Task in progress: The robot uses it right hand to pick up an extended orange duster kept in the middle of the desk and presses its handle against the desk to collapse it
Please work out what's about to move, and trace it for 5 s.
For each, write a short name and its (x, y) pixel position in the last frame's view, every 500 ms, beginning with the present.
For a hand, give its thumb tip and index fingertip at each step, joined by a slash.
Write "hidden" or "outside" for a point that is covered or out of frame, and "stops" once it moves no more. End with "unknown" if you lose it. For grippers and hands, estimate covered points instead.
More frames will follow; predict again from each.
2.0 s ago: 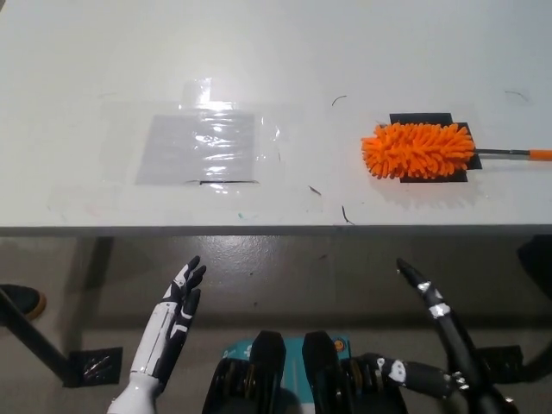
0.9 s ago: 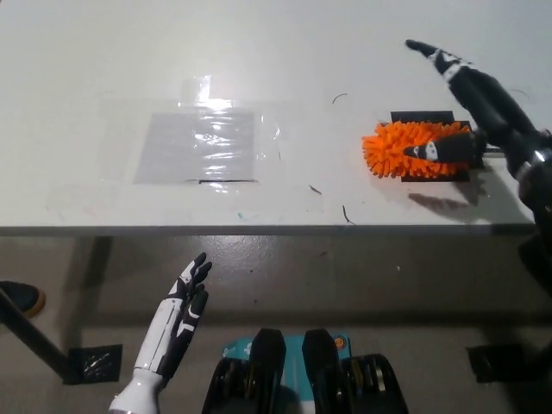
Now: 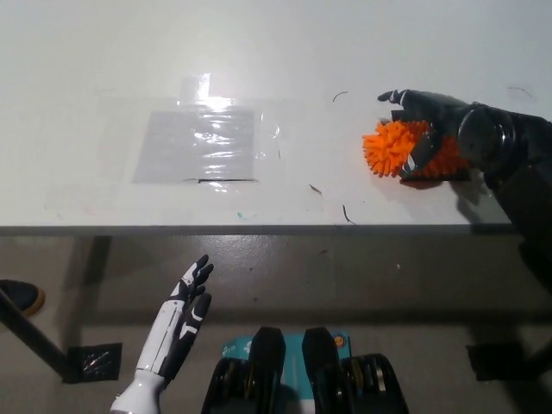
orange duster: (448, 152) (448, 152) (447, 152) (450, 155) (447, 141) (423, 60) (460, 0) (422, 9) (422, 46) (425, 48) (429, 14)
left robot hand: (207, 295)/(206, 256) (209, 292)/(207, 254) (210, 293)/(208, 254) (210, 290)/(207, 250) (209, 290)/(206, 250) (208, 292)/(205, 254) (206, 295)/(204, 257) (205, 300)/(203, 263) (205, 302)/(203, 265) stops
right robot hand: (403, 173)/(379, 98) (409, 182)/(396, 118) (417, 160)/(413, 108) (417, 121)/(411, 75) (419, 97)/(423, 55) (411, 3)/(418, 0) outside outside (423, 0)/(436, 0) (417, 0)/(436, 0) outside

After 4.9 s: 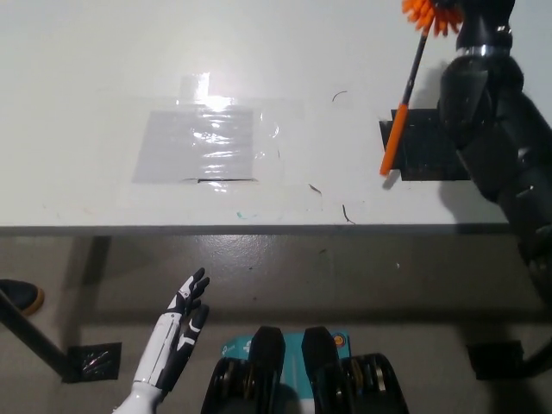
orange duster: (428, 17) (436, 0) (417, 0) (401, 20) (386, 68) (399, 79) (418, 55) (416, 19) (416, 112) (426, 144) (430, 147)
right robot hand: outside outside outside outside (367, 53)/(390, 2) (390, 63)/(406, 7) (417, 50)/(433, 0) outside (386, 118)/(360, 79) (394, 149)/(357, 98) (388, 111)/(349, 38)

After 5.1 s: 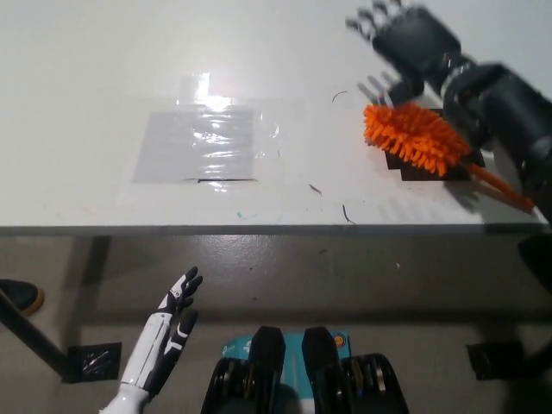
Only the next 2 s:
left robot hand: (195, 310)/(196, 267) (196, 311)/(197, 269) (202, 306)/(200, 267) (208, 294)/(206, 258) (214, 275)/(213, 237)
right robot hand: (386, 99)/(348, 22) (349, 21)/(360, 0) (376, 128)/(392, 0) (392, 389)/(429, 277) (382, 337)/(435, 243)

